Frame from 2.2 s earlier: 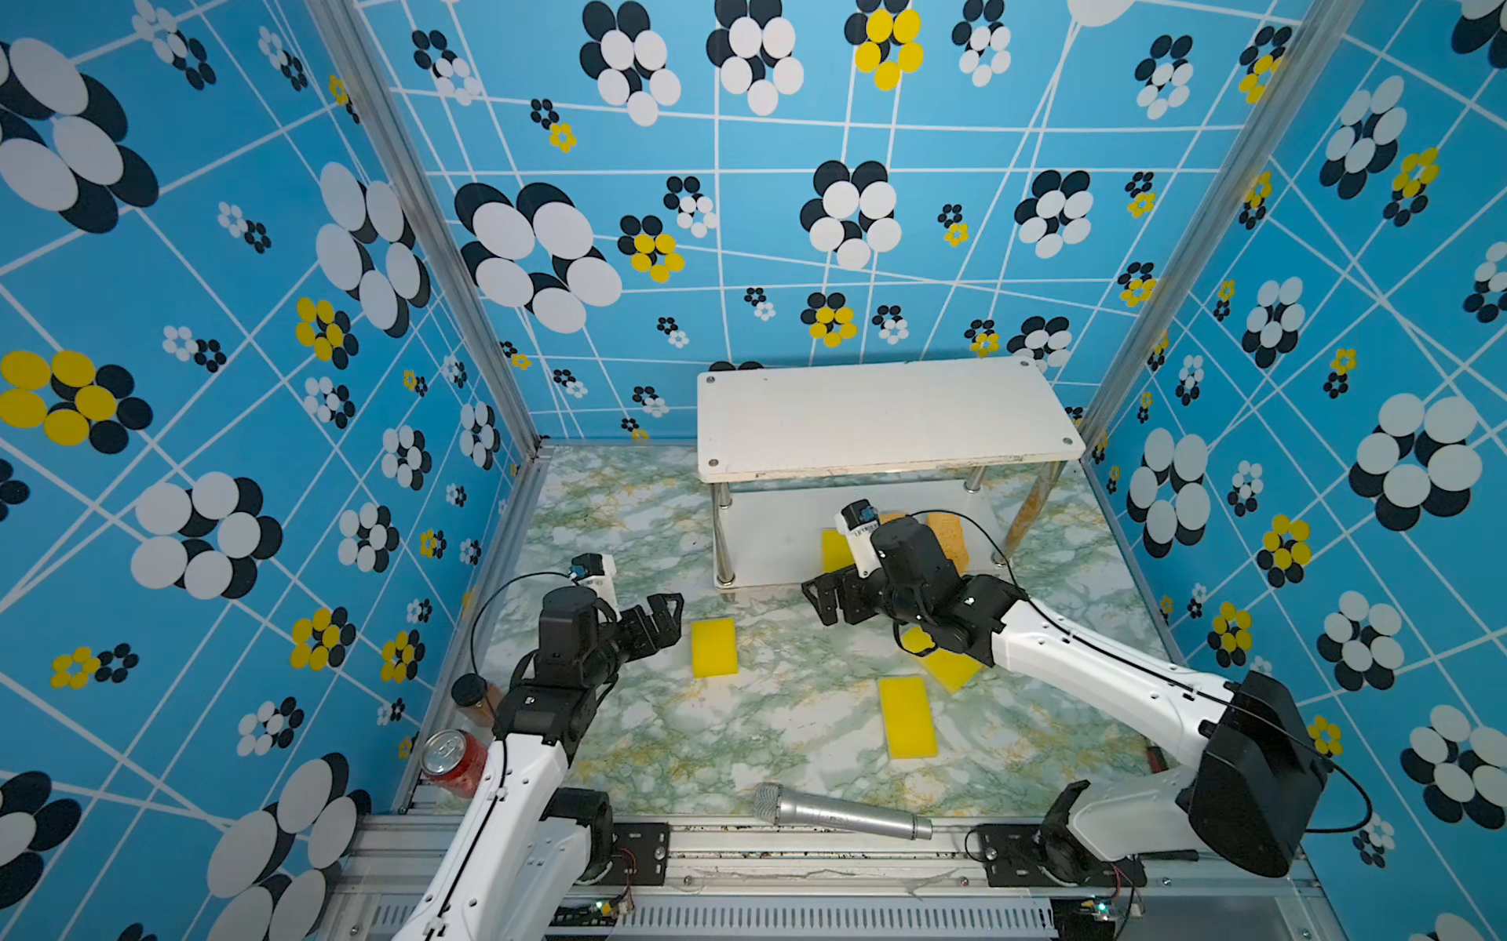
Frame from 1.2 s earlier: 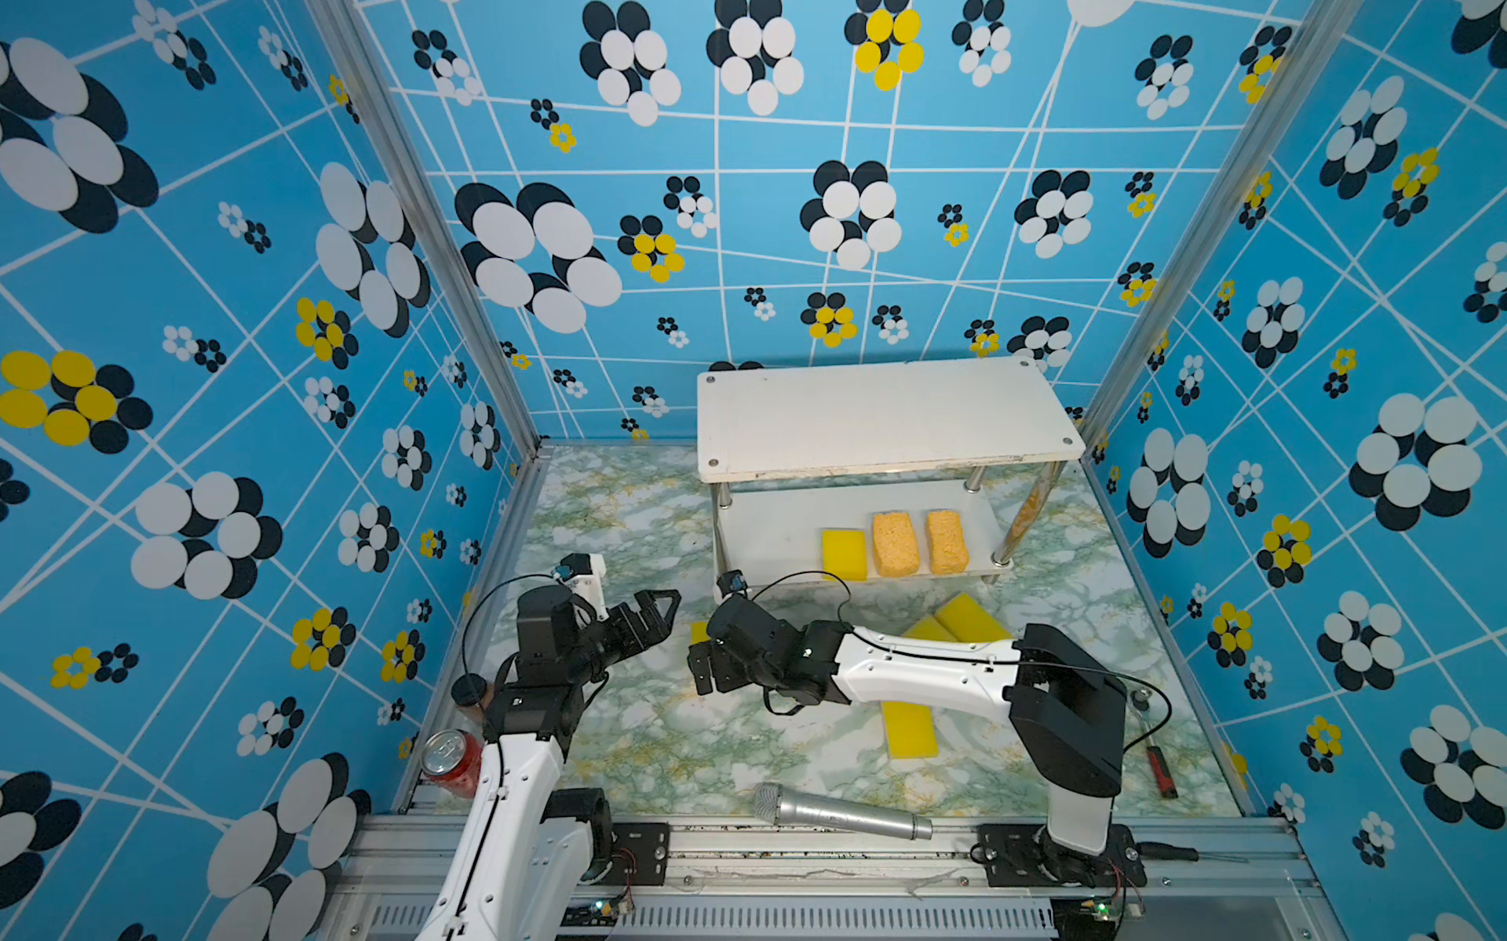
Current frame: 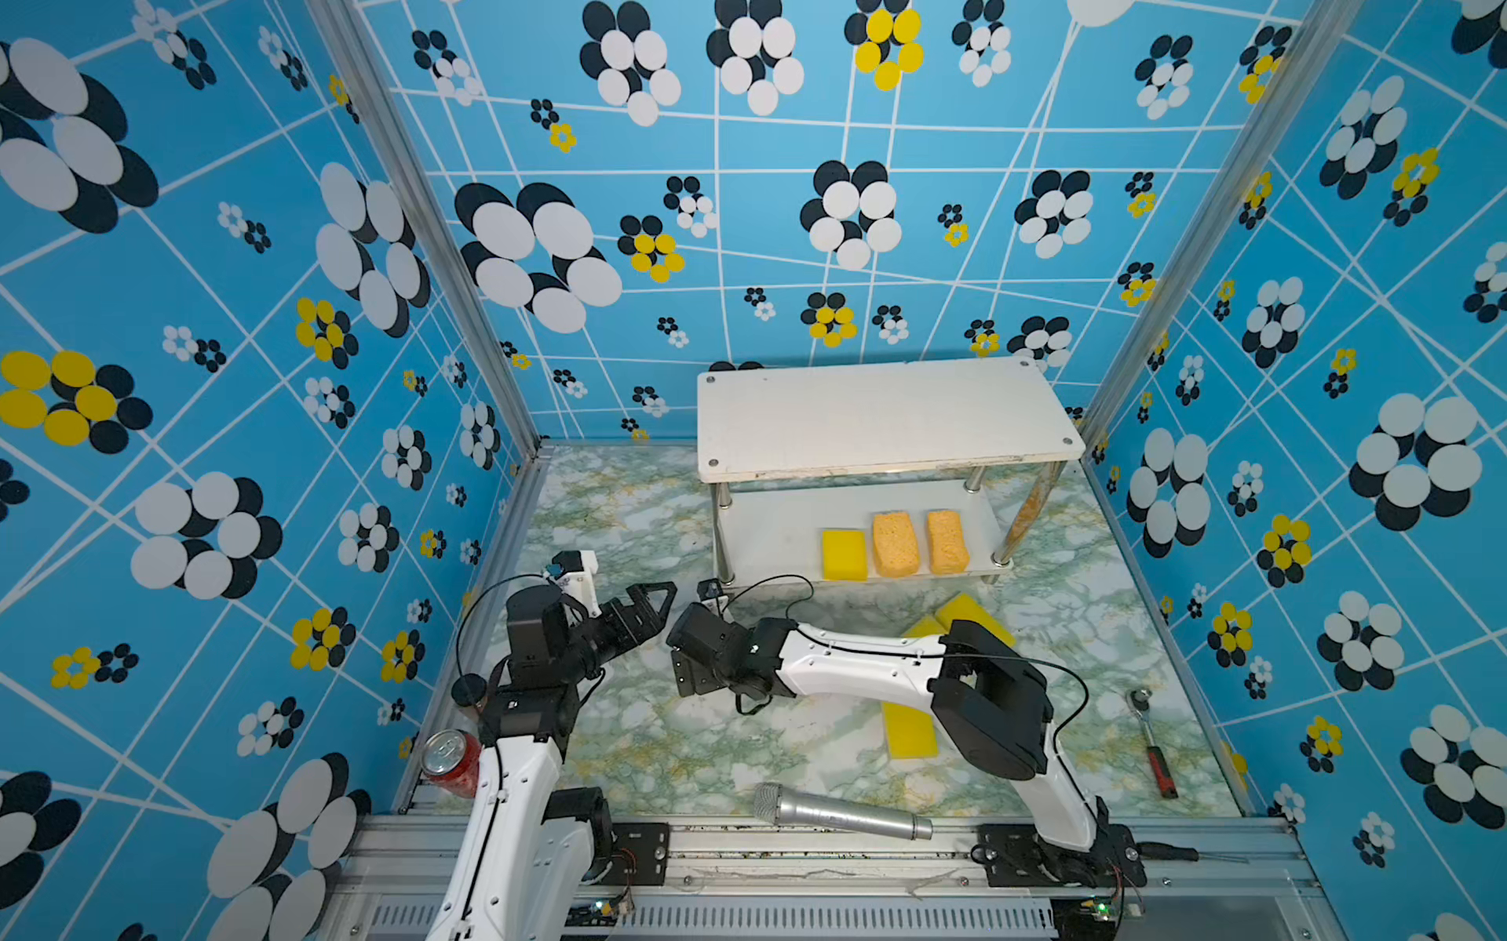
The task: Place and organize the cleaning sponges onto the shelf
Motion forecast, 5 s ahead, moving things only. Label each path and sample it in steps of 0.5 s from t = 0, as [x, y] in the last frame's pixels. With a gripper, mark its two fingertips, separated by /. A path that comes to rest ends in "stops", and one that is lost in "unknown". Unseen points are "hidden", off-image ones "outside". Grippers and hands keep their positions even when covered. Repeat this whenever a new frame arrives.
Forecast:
small yellow sponge: hidden hidden hidden hidden [747, 625] [766, 596] [782, 559] stops
robot's right gripper: [682, 666]/[738, 650] [691, 671]/[741, 656] [701, 669]/[736, 658] [723, 667]/[752, 657] [746, 649]/[776, 640] [764, 623]/[794, 615] [773, 581]/[802, 575] stops

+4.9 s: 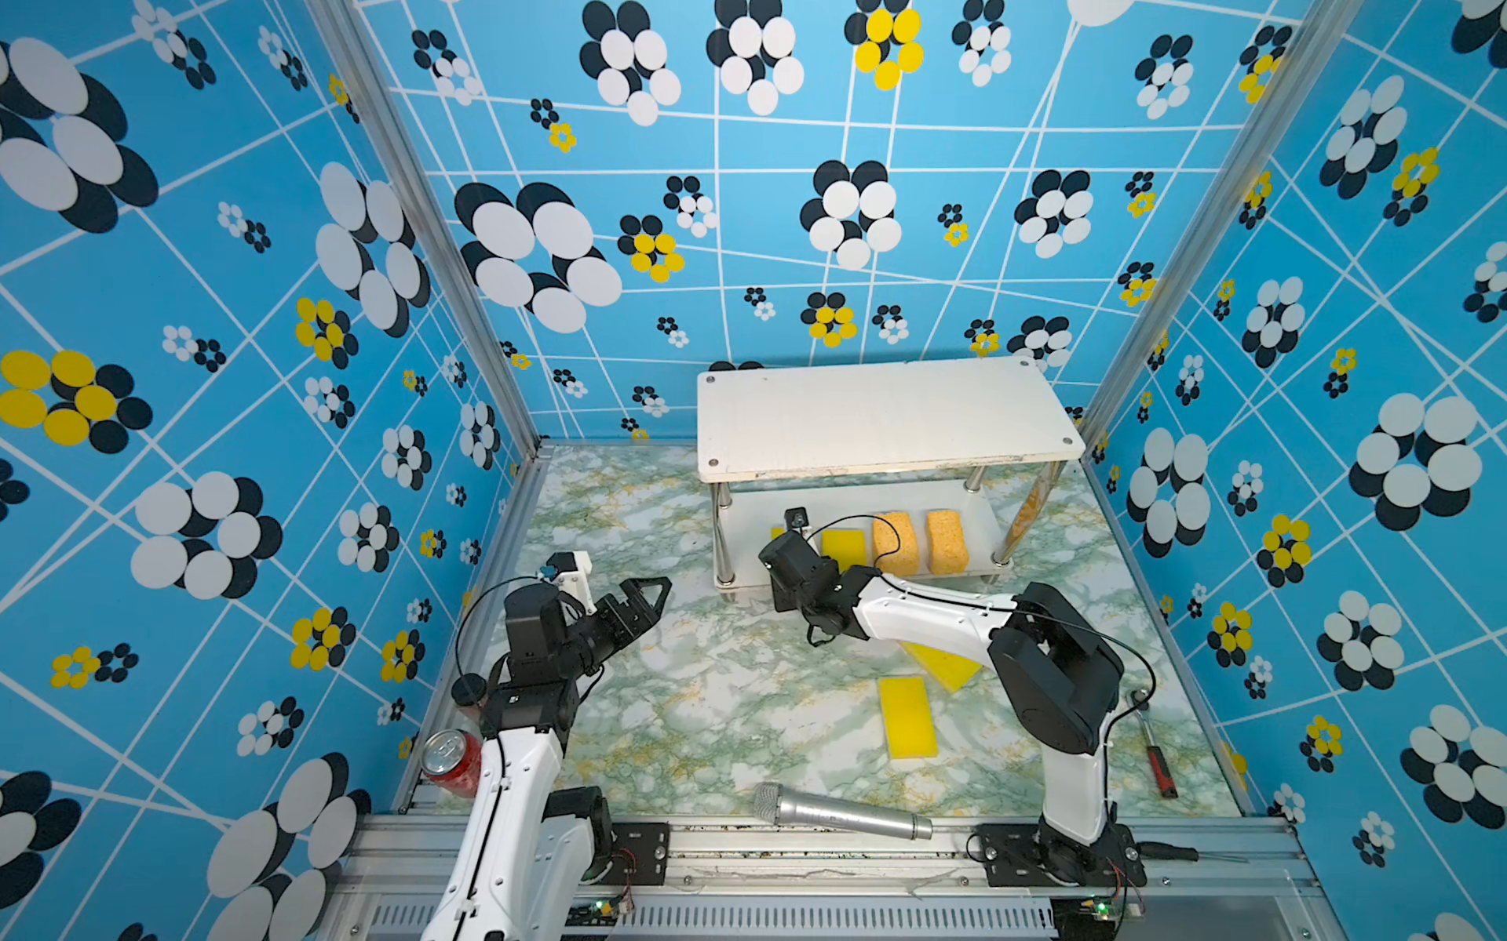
robot's left gripper: [635, 606]/[669, 582] [635, 606]/[669, 582] [635, 605]/[669, 582] [635, 605]/[669, 582] [635, 606]/[669, 582] [635, 606]/[669, 582] [635, 606]/[669, 582] [638, 605]/[670, 579] [660, 596]/[694, 572] [657, 591]/[691, 565] [669, 585]/[698, 557]
robot's right gripper: [779, 573]/[808, 568] [773, 574]/[808, 568] [770, 574]/[811, 568] [769, 575]/[816, 567] [768, 573]/[817, 565] [771, 579]/[822, 568] [797, 609]/[850, 592] [862, 622]/[919, 610] [918, 647]/[978, 646] [916, 655]/[977, 657] [904, 670]/[964, 672]

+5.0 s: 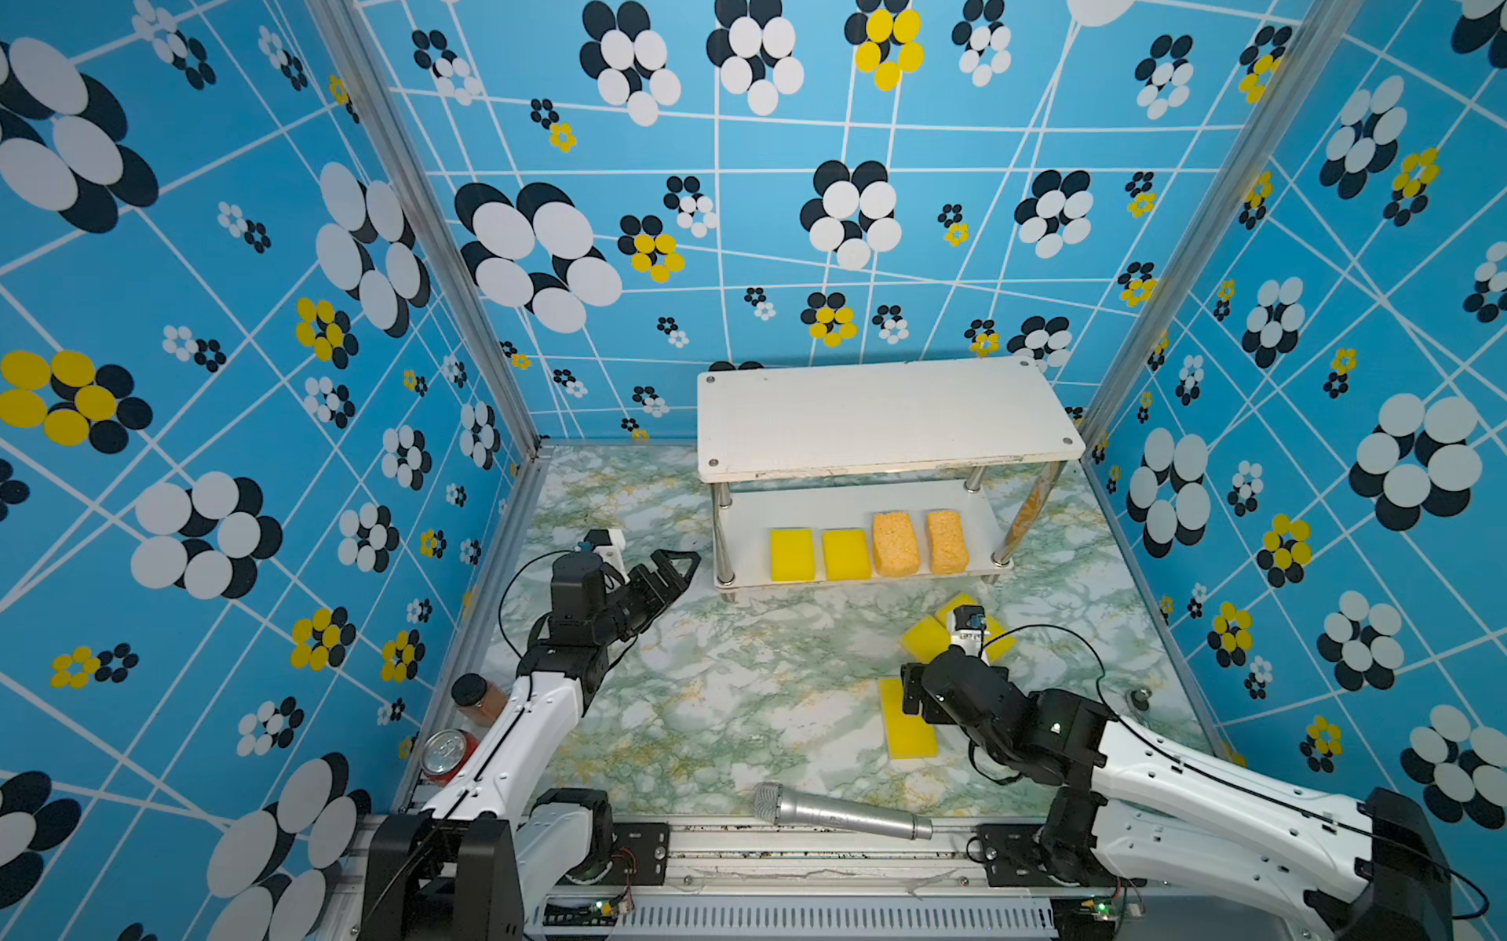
yellow rectangular sponge: [907, 718] [907, 718] [907, 718] [901, 717] [898, 716] [903, 710] [927, 663] [956, 567] [991, 431] [1010, 381] [1001, 382]
robot's right gripper: [904, 670]/[964, 672] [888, 697]/[950, 695] [880, 724]/[942, 720] [877, 727]/[935, 724] [878, 727]/[926, 725] [888, 724]/[922, 722] [910, 688]/[943, 688] [936, 586]/[971, 585] [967, 454]/[1006, 453] [987, 404]/[1026, 406] [981, 402]/[1021, 403]

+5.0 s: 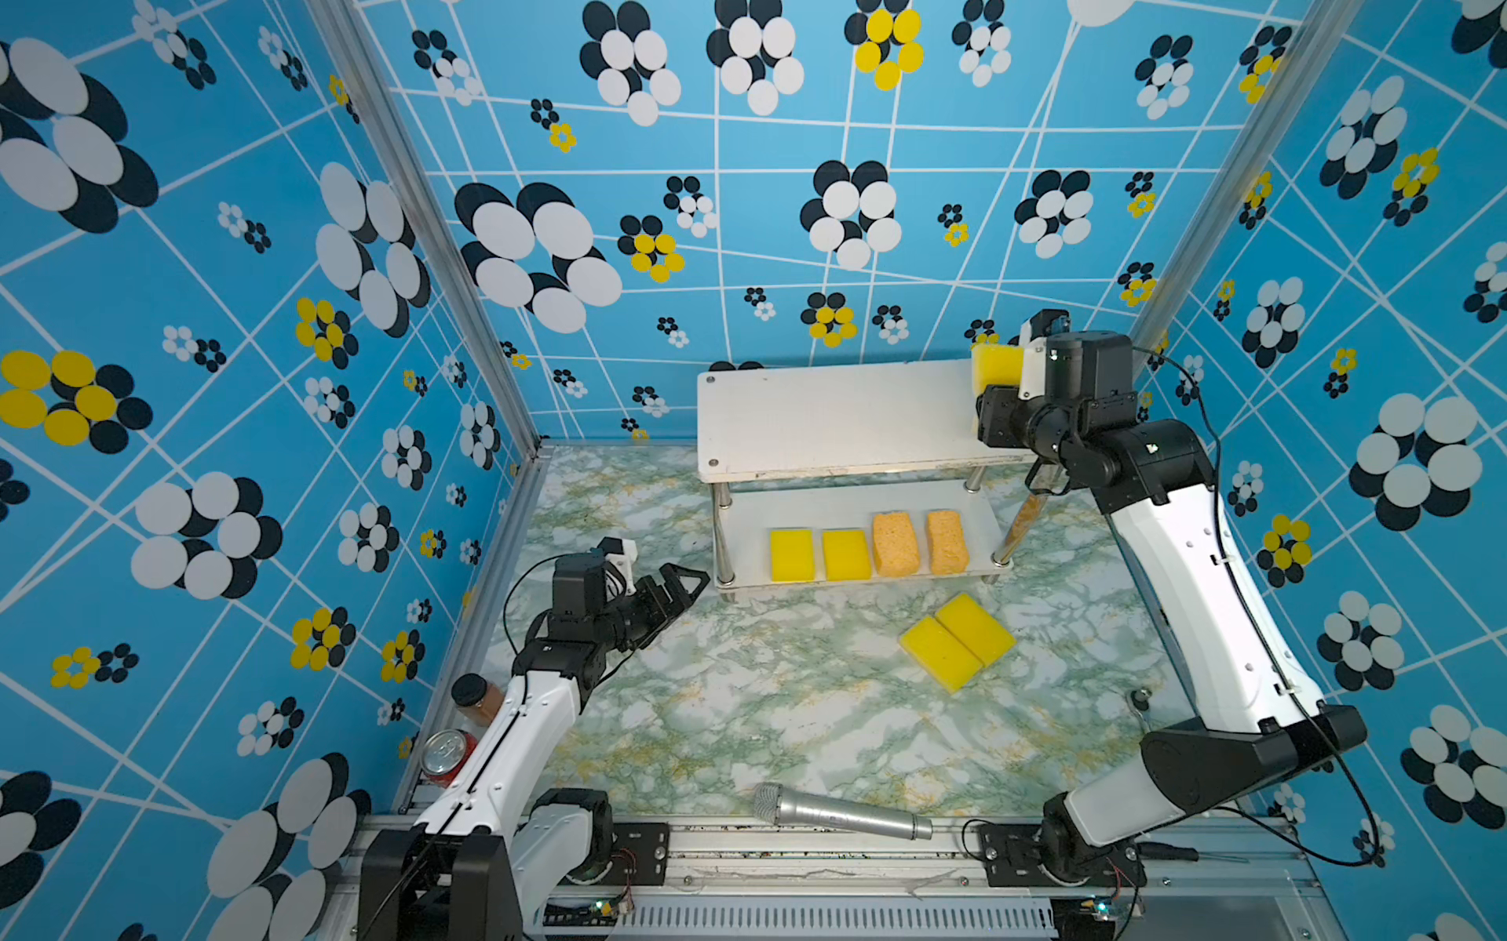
yellow rectangular sponge: [1001, 381] [1002, 391] [1000, 402] [996, 416] stops
robot's right gripper: [979, 401]/[1019, 402] [983, 411]/[1025, 412] [975, 419]/[1024, 419] [965, 423]/[1024, 423] [964, 419]/[1034, 420] [1005, 423]/[1083, 426] [1011, 545]/[1083, 543] [999, 639]/[1066, 642] [967, 662]/[1027, 675] [948, 666]/[1007, 681] [931, 661]/[990, 678]

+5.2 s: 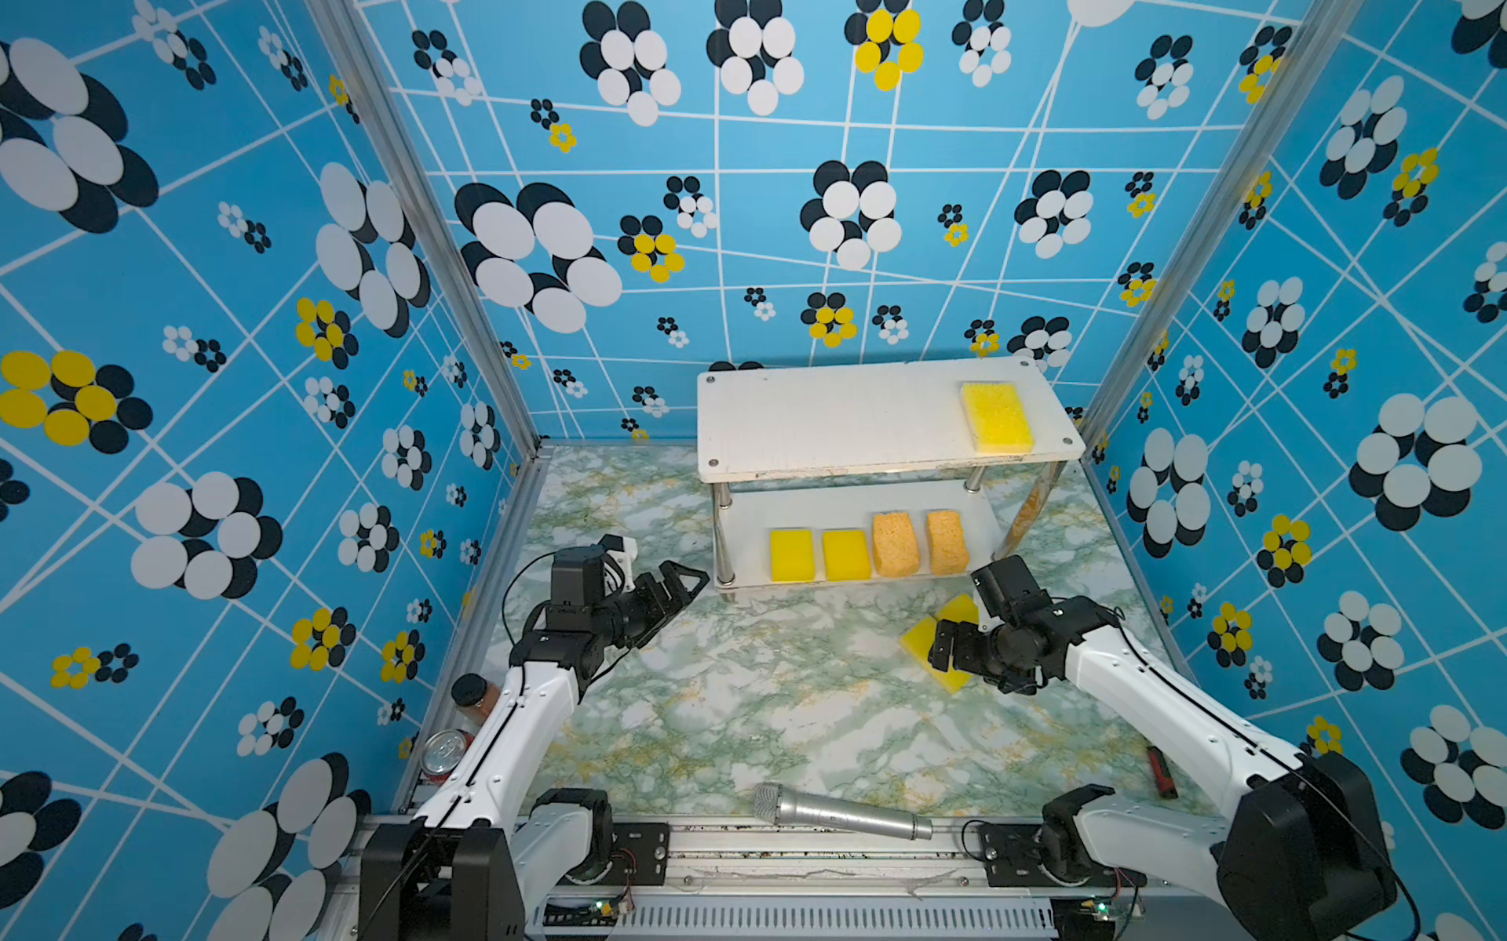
robot's right gripper: [931, 658]/[989, 674] [927, 654]/[987, 663] [928, 662]/[986, 657] [924, 667]/[980, 658] [923, 669]/[978, 658] [922, 672]/[977, 661] [911, 675]/[962, 661] [905, 673]/[952, 657] [911, 674]/[950, 661] stops

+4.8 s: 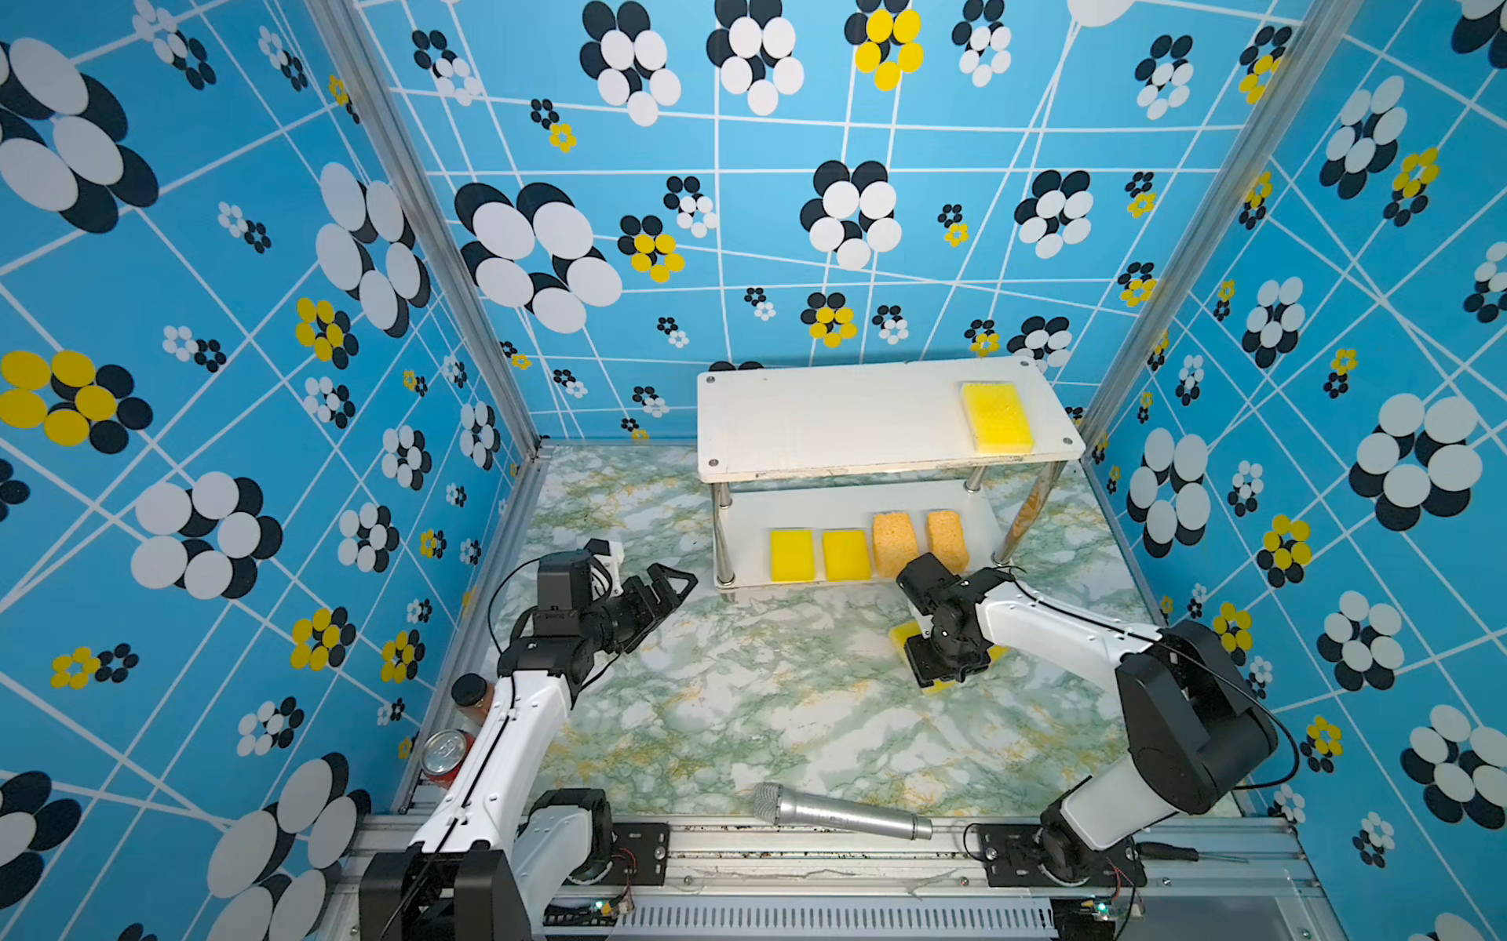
yellow rectangular sponge: [925, 659] [926, 658] [927, 633] [933, 588] [934, 546] [928, 481] [926, 434] [928, 400] [930, 396] [922, 398] [916, 399]
robot's right gripper: [920, 678]/[952, 669] [922, 687]/[955, 677] [920, 671]/[954, 664] [925, 626]/[959, 619] [925, 590]/[959, 582] [916, 520]/[951, 512] [904, 469]/[943, 462] [916, 439]/[958, 435] [918, 432]/[960, 434] [902, 435]/[946, 440] [891, 434]/[934, 438]

